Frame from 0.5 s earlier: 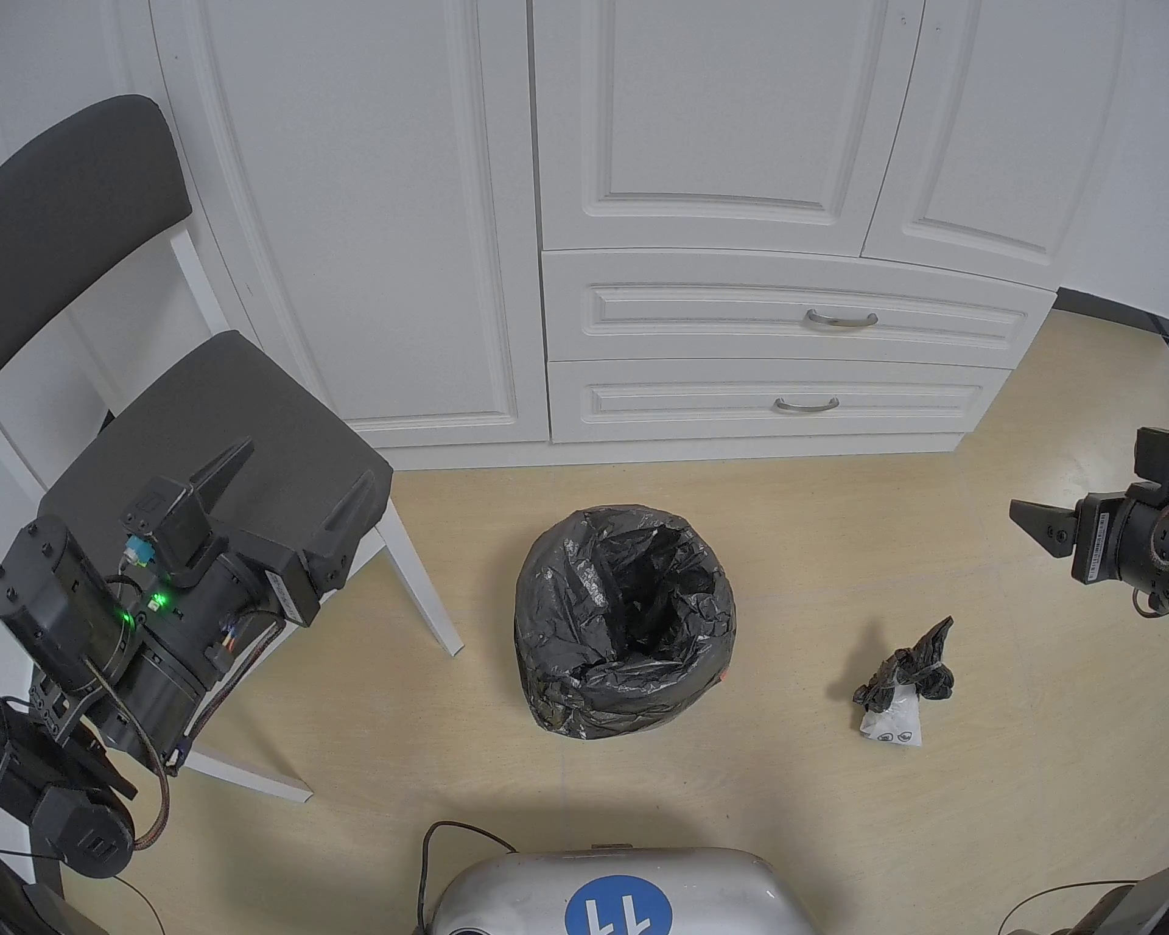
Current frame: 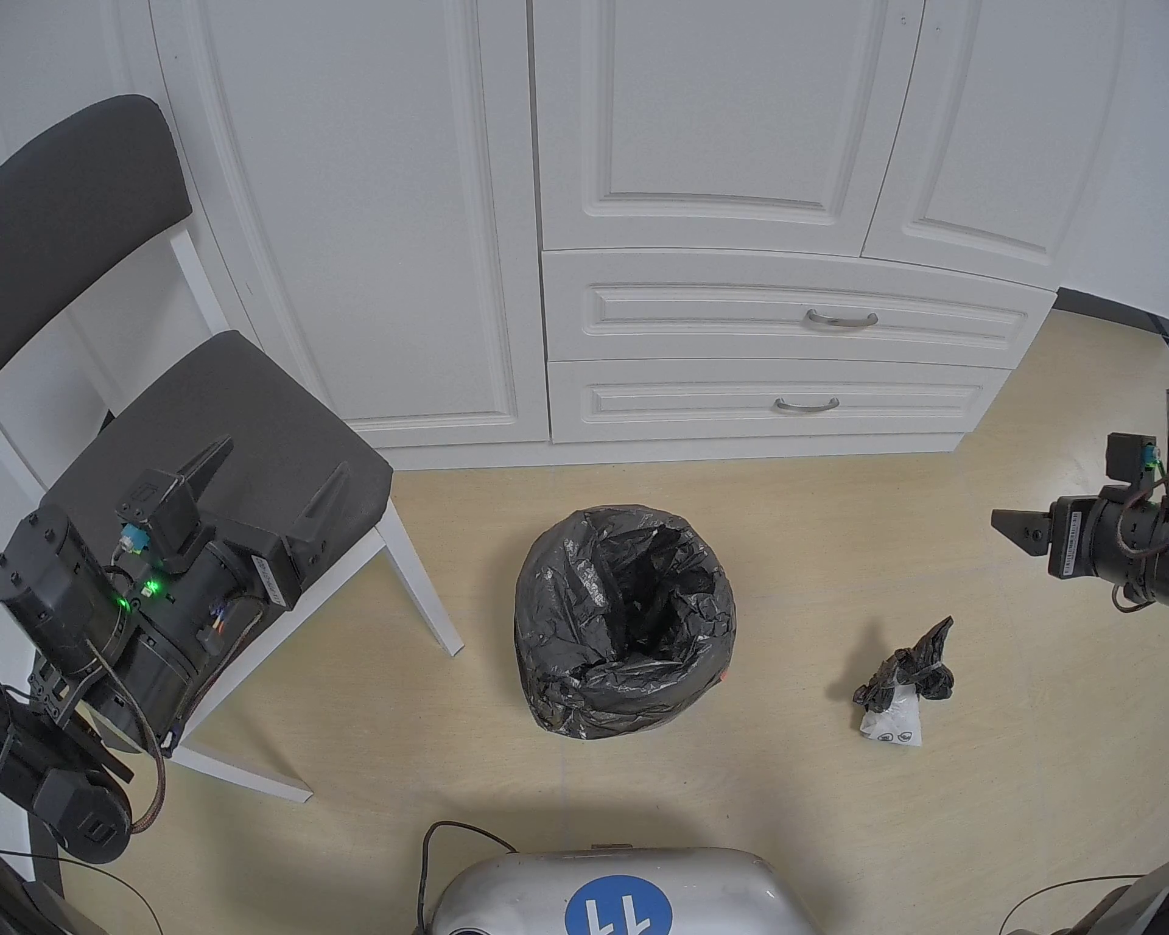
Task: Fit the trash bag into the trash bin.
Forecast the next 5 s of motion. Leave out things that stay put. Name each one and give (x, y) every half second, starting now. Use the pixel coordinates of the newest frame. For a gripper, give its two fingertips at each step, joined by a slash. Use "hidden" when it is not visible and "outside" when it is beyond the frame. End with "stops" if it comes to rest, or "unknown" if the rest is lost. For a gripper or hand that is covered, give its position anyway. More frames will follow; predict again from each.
crumpled black trash bag with white label: (904, 685) (904, 685) (904, 685) (904, 682) (901, 670) (898, 657) (883, 591) (767, 541) (605, 553) (595, 610) (639, 590)
robot's left gripper: (232, 449)/(343, 477) (220, 441)/(330, 466) (206, 436)/(314, 458) (182, 426)/(288, 446) (183, 431)/(287, 453) (186, 436)/(290, 459) (188, 435)/(292, 458) stops
robot's right gripper: (997, 517)/(1071, 512) (953, 575)/(1016, 581) (918, 601)/(973, 616) (894, 617)/(944, 639) (870, 661)/(919, 679) (895, 662)/(900, 664) (885, 567)/(891, 569) (755, 432)/(763, 433) (618, 536)/(626, 537) (604, 593)/(612, 594) (645, 576)/(653, 577)

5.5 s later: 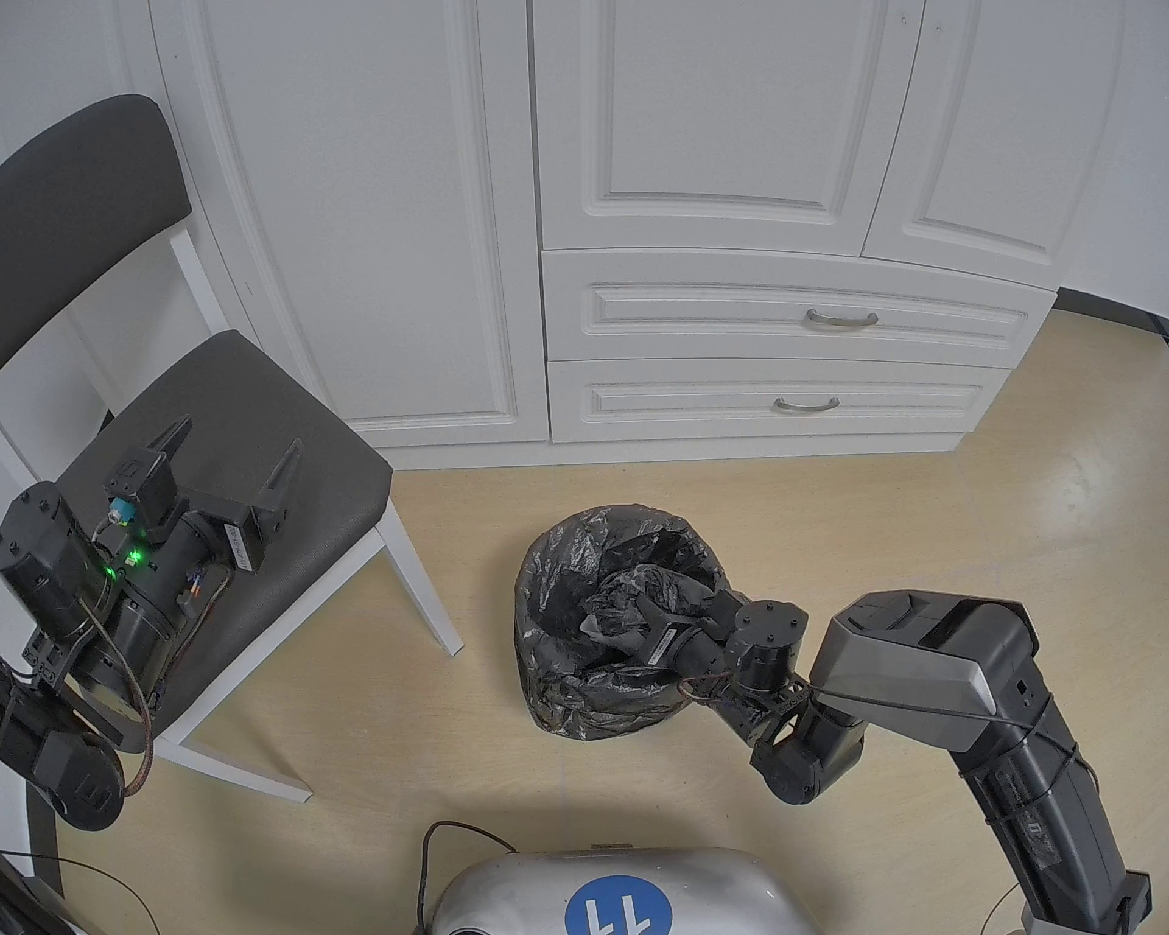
robot's left gripper: (191, 429)/(297, 453) (192, 429)/(298, 453) (193, 429)/(298, 453) (195, 431)/(301, 456) (211, 435)/(320, 464) (159, 423)/(272, 449) (3, 461)/(100, 481) outside outside/(58, 775) (27, 783)/(99, 800) (51, 785)/(137, 830)
robot's right gripper: (642, 597)/(649, 598) (643, 597)/(650, 598) (612, 565)/(677, 576) (617, 521)/(686, 535) (729, 522)/(813, 504) (920, 513)/(1004, 492) (1136, 516)/outside outside (1112, 770)/(1167, 743) (1091, 793)/(1153, 751) (1088, 795)/(1151, 753)

